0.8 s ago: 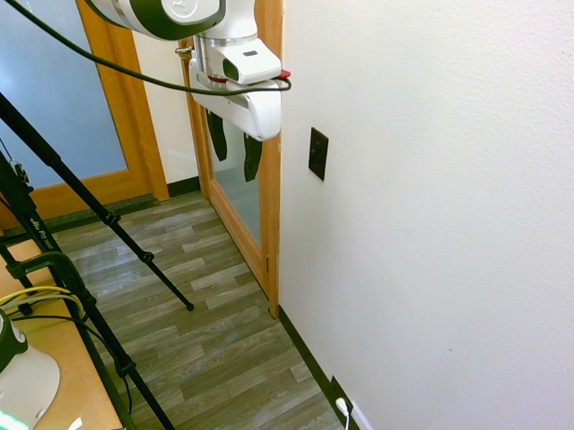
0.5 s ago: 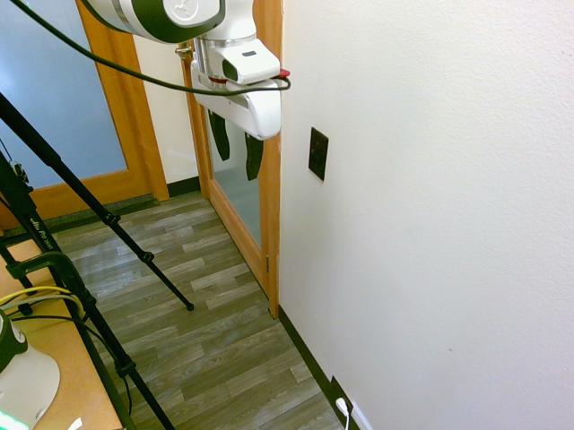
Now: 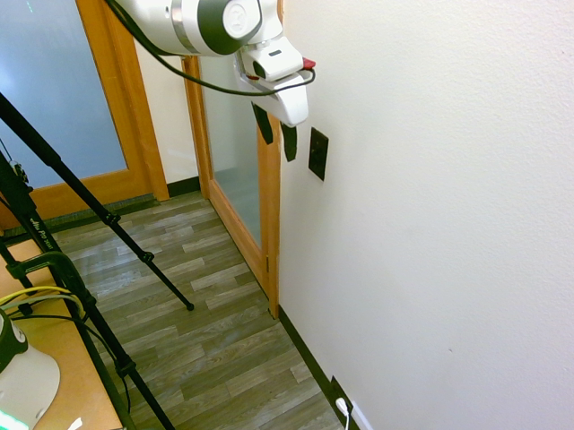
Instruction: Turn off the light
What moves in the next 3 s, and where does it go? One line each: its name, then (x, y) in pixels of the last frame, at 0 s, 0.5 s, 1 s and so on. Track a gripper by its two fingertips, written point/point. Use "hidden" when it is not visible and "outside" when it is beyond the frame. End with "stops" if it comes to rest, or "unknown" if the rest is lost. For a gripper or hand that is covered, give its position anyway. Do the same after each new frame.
gripper: (298, 159)/(280, 145) (320, 158)/(302, 144) (323, 151)/(308, 139) (323, 149)/(316, 144) (326, 148)/(325, 147) (323, 152)/(323, 152) (319, 154)/(319, 154)

